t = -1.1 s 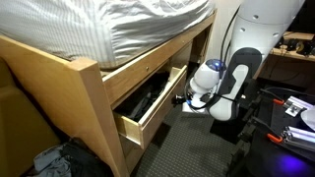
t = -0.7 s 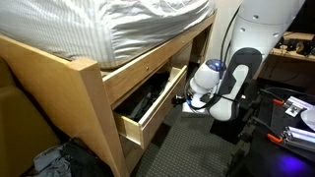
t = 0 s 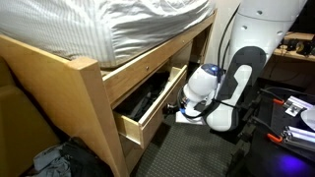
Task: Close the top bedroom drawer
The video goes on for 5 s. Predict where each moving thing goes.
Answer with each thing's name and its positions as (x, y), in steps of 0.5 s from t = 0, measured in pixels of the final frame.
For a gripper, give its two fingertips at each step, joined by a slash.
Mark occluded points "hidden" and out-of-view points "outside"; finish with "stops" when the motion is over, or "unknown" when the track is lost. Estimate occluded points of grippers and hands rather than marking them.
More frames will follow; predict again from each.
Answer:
gripper: (180, 118)/(165, 117) (169, 139)/(151, 138) (172, 123)/(156, 123) (168, 105)/(152, 106) (168, 91)/(152, 91) (156, 105)/(140, 103) (146, 118)/(128, 116) (149, 129)/(131, 127) (153, 127)/(135, 126) (167, 125)/(149, 125) (170, 119)/(153, 118)

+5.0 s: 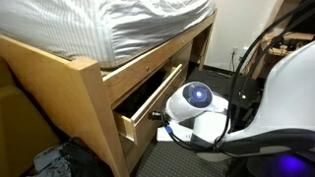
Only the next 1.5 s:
wooden drawer: (146, 102) (146, 102) (141, 99) (139, 98)
gripper: (170, 119)/(153, 118) (168, 116)/(151, 114) (151, 98)/(138, 94) (151, 110)/(136, 106)

